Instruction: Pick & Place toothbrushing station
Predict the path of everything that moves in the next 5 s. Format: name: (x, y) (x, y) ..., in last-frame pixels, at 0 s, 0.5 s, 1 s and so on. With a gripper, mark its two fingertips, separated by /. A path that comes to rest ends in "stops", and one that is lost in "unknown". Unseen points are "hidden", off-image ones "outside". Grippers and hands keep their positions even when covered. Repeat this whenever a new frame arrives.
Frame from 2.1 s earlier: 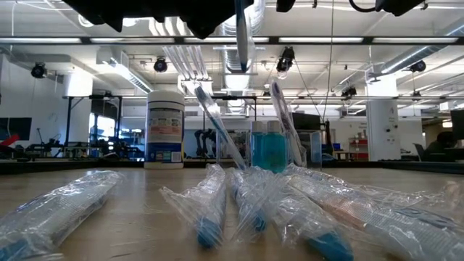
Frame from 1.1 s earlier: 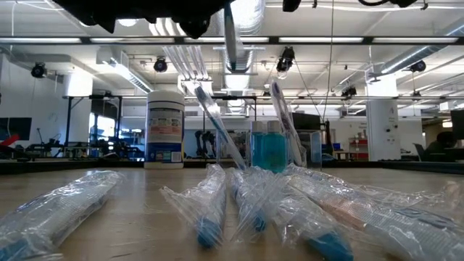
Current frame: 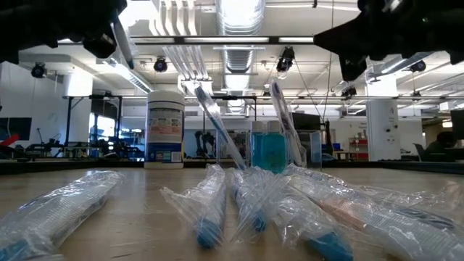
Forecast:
wrapped blue toothbrush: (115, 16) (114, 27) (113, 38) (144, 46) (182, 53) (215, 65) (225, 91) (232, 109) (231, 112) (220, 110) (207, 109)
robot's left gripper: outside (121, 6)/(120, 4) (119, 16)/(117, 14) (141, 8)/(140, 6) (189, 15)/(188, 14) (227, 65)/(227, 64) (238, 92)/(239, 92) (238, 103)/(239, 102) (237, 106)/(242, 102) (227, 43)/(232, 33) outside
robot's right gripper: (314, 39)/(313, 39) (325, 63)/(325, 63) (327, 70)/(327, 70) (322, 69)/(322, 69) stops

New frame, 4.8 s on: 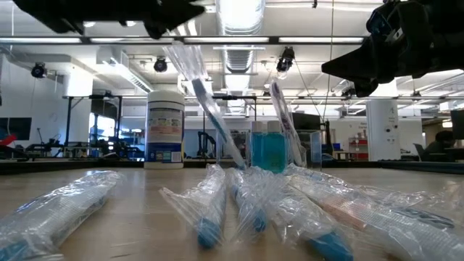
robot's left gripper: (199, 1)/outside (178, 6)/outside (208, 45)/(209, 39) (214, 64)/(216, 60) (194, 13)/(193, 5) (136, 20)/(132, 13) (126, 39)/(125, 39) (123, 52)/(122, 51) (122, 48)/(121, 47) (120, 53)/(119, 53) (119, 56)/(119, 55)
robot's right gripper: (321, 68)/(321, 68) (321, 67)/(321, 67) (321, 67)/(321, 67) (321, 67)/(321, 67) (321, 68)/(321, 68) (322, 69)/(322, 69) (319, 59)/(319, 60) (306, 39)/(306, 39) (332, 63)/(332, 63) (311, 129)/(315, 129) (291, 144)/(310, 145)

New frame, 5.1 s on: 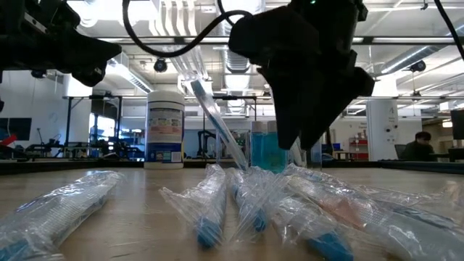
wrapped blue toothbrush: (388, 202) (390, 200) (391, 197) (378, 178) (333, 80) (294, 25) (292, 61) (298, 93) (298, 109) (297, 122) (295, 122)
robot's left gripper: (119, 56)/(119, 55) (119, 56)/(119, 55) (119, 56)/(119, 55) (120, 48)/(119, 47) (120, 46)/(119, 45) (120, 46)/(120, 45) (121, 46)/(120, 45) stops
robot's right gripper: (285, 146)/(304, 148) (293, 173)/(314, 172) (328, 197)/(335, 191) (333, 192)/(333, 191) (285, 55)/(285, 55) outside (285, 36)/(285, 36) (290, 86)/(290, 86) (290, 104)/(290, 104) (289, 106)/(291, 107) (289, 77)/(298, 83)

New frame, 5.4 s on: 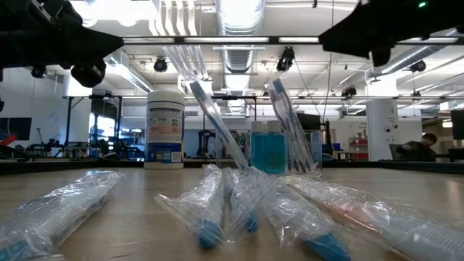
robot's left gripper: (122, 48)/(121, 47) (119, 45)/(118, 44) (119, 45)/(118, 44) (130, 65)/(130, 65) (129, 79)/(129, 79) (128, 78)/(128, 77) (124, 89)/(124, 89) (124, 89)/(123, 89) (126, 65)/(126, 64) (135, 67)/(128, 57) (130, 48)/(117, 36)
robot's right gripper: (319, 39)/(322, 47) (349, 70)/(349, 71) (359, 59)/(359, 59) (374, 52)/(374, 52) (367, 70)/(367, 70) (365, 61)/(365, 62) (364, 59)/(364, 59) (364, 62)/(364, 62) (364, 62)/(364, 62) (363, 65)/(363, 65) (363, 66)/(363, 66)

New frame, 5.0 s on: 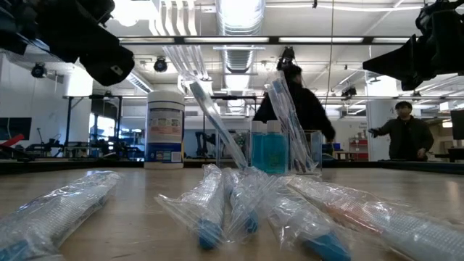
wrapped blue toothbrush: (55, 215) (55, 215) (55, 215) (55, 215) (59, 215) (83, 212) (144, 162) (212, 69) (238, 38) (242, 36) (243, 38)
wrapped blue toothbrush: (204, 206) (204, 206) (204, 206) (204, 206) (204, 206) (206, 206) (215, 205) stops
robot's left gripper: (130, 48)/(117, 36) (136, 48)/(123, 34) (104, 34)/(92, 24) (79, 95)/(48, 87) (122, 162)/(71, 170) (115, 189)/(88, 195) (118, 142)/(117, 142) (189, 46)/(189, 46) (200, 27)/(199, 27) (202, 22)/(202, 22) (202, 19)/(202, 19)
robot's right gripper: (363, 66)/(363, 66) (362, 60)/(362, 60) (358, 57)/(358, 57) (357, 60)/(357, 60) (356, 62)/(356, 62) (358, 46)/(358, 46) (347, 32)/(347, 32) (288, 15)/(287, 20) outside/(245, 20) (219, 19)/(220, 41) (210, 22)/(214, 42)

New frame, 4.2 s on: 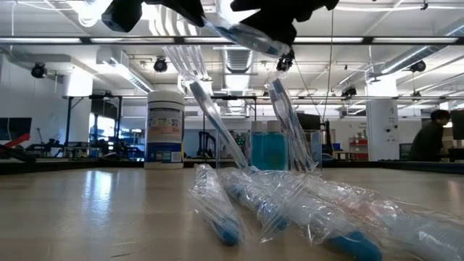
wrapped blue toothbrush: (242, 35) (242, 37) (243, 38) (235, 49) (232, 52) (227, 44) (220, 33) (218, 27) (216, 22) (214, 19) (204, 12)
robot's left gripper: (201, 23)/(201, 23) (202, 21)/(202, 21) (203, 18)/(203, 18) (208, 15)/(208, 15) outside outside outside outside outside outside outside
robot's right gripper: (233, 7)/(232, 29) (214, 23)/(215, 44) (209, 20)/(212, 40) (211, 35)/(211, 36) (213, 37)/(214, 38) (212, 31)/(212, 32) outside outside outside outside outside

